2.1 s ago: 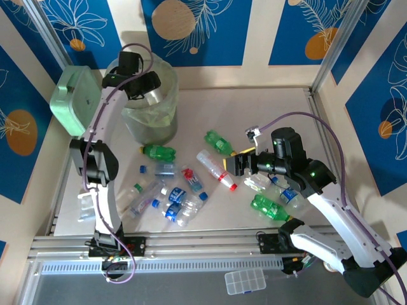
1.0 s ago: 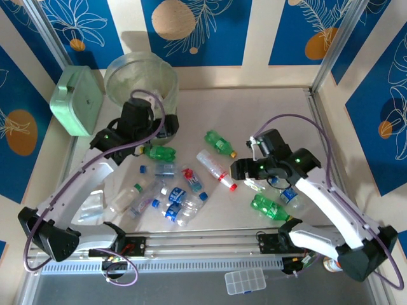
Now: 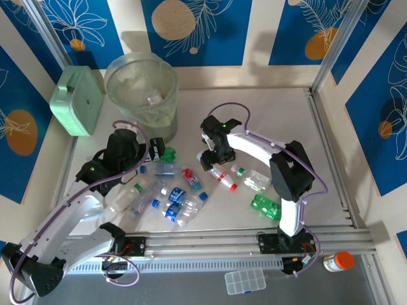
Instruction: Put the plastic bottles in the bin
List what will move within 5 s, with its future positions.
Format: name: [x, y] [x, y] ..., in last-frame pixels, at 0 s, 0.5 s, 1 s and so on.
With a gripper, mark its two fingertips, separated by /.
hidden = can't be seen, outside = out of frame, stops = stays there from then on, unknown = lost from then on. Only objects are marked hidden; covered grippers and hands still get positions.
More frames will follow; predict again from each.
clear bottle with red cap: [216, 170] [215, 170] [216, 169] [216, 158] [207, 158] [204, 161] [202, 163] [196, 156] [165, 102] [144, 65] [139, 86]
robot's left gripper: [135, 145]/[158, 141] [143, 146]/[165, 143] [150, 147]/[170, 144] [166, 143]/[181, 143] [193, 141]/[199, 146] [202, 143]/[206, 151] [205, 142]/[208, 147] [197, 136]/[201, 141] [158, 85]/[167, 87] [126, 45]/[136, 42] [131, 74]/[140, 71]
robot's right gripper: [209, 168]/[224, 162] [209, 171]/[221, 165] [213, 171]/[222, 167] [211, 160]/[220, 155] [203, 159]/[209, 154] [201, 163]/[206, 158] [200, 165]/[205, 159] [207, 165]/[217, 153] [215, 162]/[227, 150] [217, 164]/[229, 153] [213, 164]/[227, 154]

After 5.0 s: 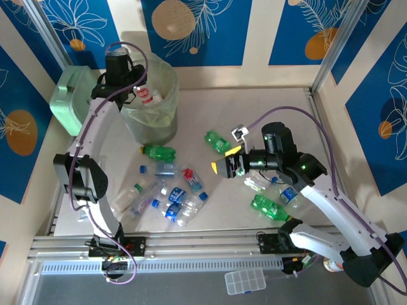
clear bottle with red cap: [139, 86] [141, 109] [143, 112] stops
blue-capped bottle with red flower label: [193, 182] [193, 182] [193, 182] [193, 182] [193, 182] [193, 182] [193, 182] [194, 181] [199, 174] [216, 151] [214, 162]
robot's left gripper: [131, 75]/[140, 71] [135, 98]/[147, 93] [127, 93]/[146, 82] [127, 86]/[143, 72] [147, 123]/[166, 116] [132, 146]/[151, 140] [126, 146]/[146, 140] [130, 147]/[150, 141] [133, 147]/[152, 141] [162, 137]/[175, 138] [198, 136]/[201, 142]
robot's right gripper: [213, 164]/[227, 154] [211, 162]/[224, 152] [211, 162]/[225, 152] [216, 163]/[229, 152] [212, 173]/[226, 162] [191, 196]/[206, 183] [191, 183]/[207, 173] [190, 186]/[204, 176] [195, 177]/[206, 171] [210, 153]/[221, 149] [211, 165]/[216, 160]

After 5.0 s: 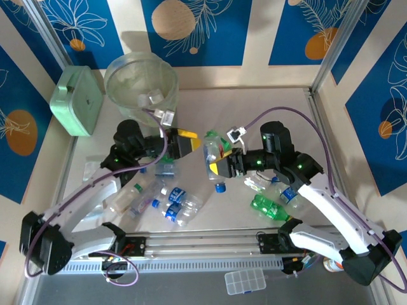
blue-capped bottle with red flower label: [214, 162] [216, 164] [217, 165] [218, 167] [218, 169] [212, 155] [173, 110] [141, 75] [140, 78] [140, 92] [148, 113]
robot's left gripper: [197, 136]/[200, 142] [217, 139]/[214, 144] [222, 144]/[219, 148] [220, 151]/[220, 160] [221, 155]/[221, 161] [218, 149]/[218, 156] [177, 92]/[187, 96] [129, 54]/[139, 51] [135, 82]/[144, 79] [136, 96]/[144, 93] [131, 95]/[153, 88]
robot's right gripper: [211, 165]/[216, 160] [215, 165]/[218, 161] [215, 166]/[218, 163] [214, 168]/[216, 165] [213, 170]/[214, 167] [217, 164]/[226, 157] [222, 162]/[231, 151] [217, 164]/[226, 154] [210, 166]/[220, 157] stops

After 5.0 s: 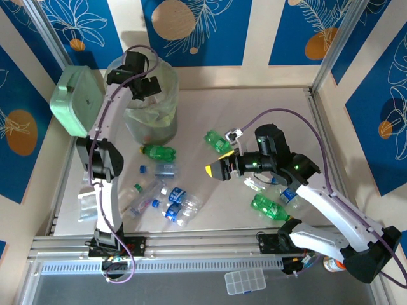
green bottle with yellow cap: [219, 143] [219, 143] [219, 143] [219, 143] [221, 143] [219, 142] [216, 137] [208, 142] [204, 147] [204, 151] [198, 142]
robot's left gripper: [132, 96]/[153, 89] [129, 87]/[151, 78] [161, 122]/[180, 120] [154, 140]/[174, 139] [155, 141]/[174, 138] [156, 142]/[175, 139] [156, 141]/[174, 138] [175, 134]/[187, 137] [200, 138]/[204, 148] [206, 138]/[208, 144] [205, 137]/[208, 143]
robot's right gripper: [207, 168]/[220, 160] [211, 167]/[225, 158] [213, 165]/[232, 157] [213, 140]/[235, 137] [216, 148]/[235, 142] [220, 150]/[229, 146] [217, 147]/[228, 143] [208, 153]/[216, 149] [204, 159]/[209, 154] [203, 162]/[208, 158] [204, 165]/[213, 155]

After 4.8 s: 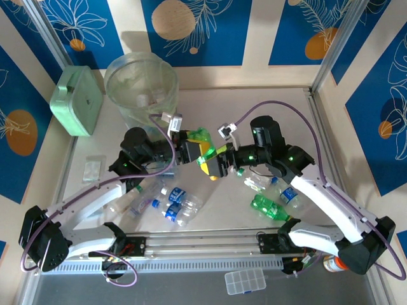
green bottle with yellow cap: [204, 152] [187, 121] [141, 62] [136, 77] [133, 91] [132, 101] hidden [132, 107] stops
robot's left gripper: [207, 139]/[209, 145] [184, 107]/[191, 112] [128, 54]/[142, 49] [124, 76]/[137, 71] [118, 90]/[136, 85] [121, 92]/[143, 85] [124, 83]/[149, 75] [158, 122]/[182, 124] [155, 135]/[179, 139] stops
robot's right gripper: [202, 166]/[212, 156] [213, 163]/[222, 150] [215, 165]/[225, 153] [213, 163]/[224, 153] [211, 163]/[223, 154] [212, 163]/[224, 153] [221, 156]/[237, 149] [248, 169]/[272, 177] [257, 164]/[276, 181] [257, 163]/[270, 183] [255, 161]/[269, 180]

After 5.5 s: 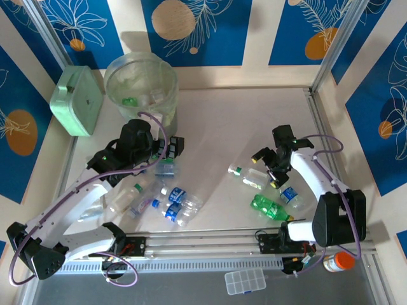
clear bottle with green neck band: [251, 177] [238, 170] [228, 164] [227, 163] [228, 163] [228, 162] [227, 160] [221, 156] [214, 151] [210, 152] [208, 158]
robot's left gripper: [157, 134]/[180, 139] [157, 134]/[180, 139] [158, 134]/[181, 140] [158, 134]/[181, 140] [159, 135]/[182, 141] [160, 135]/[183, 141] [160, 135]/[183, 141] [159, 135]/[182, 141] [180, 130]/[196, 139] [209, 130]/[208, 138] [211, 134]/[208, 138]
robot's right gripper: [257, 164]/[273, 182] [242, 162]/[258, 178] [222, 158]/[240, 170] [227, 168]/[250, 169] [222, 165]/[242, 157] [220, 179]/[237, 170] [223, 173]/[238, 166] [225, 165]/[236, 161] [215, 157]/[224, 151] [210, 169]/[215, 161] [210, 173]/[214, 163]

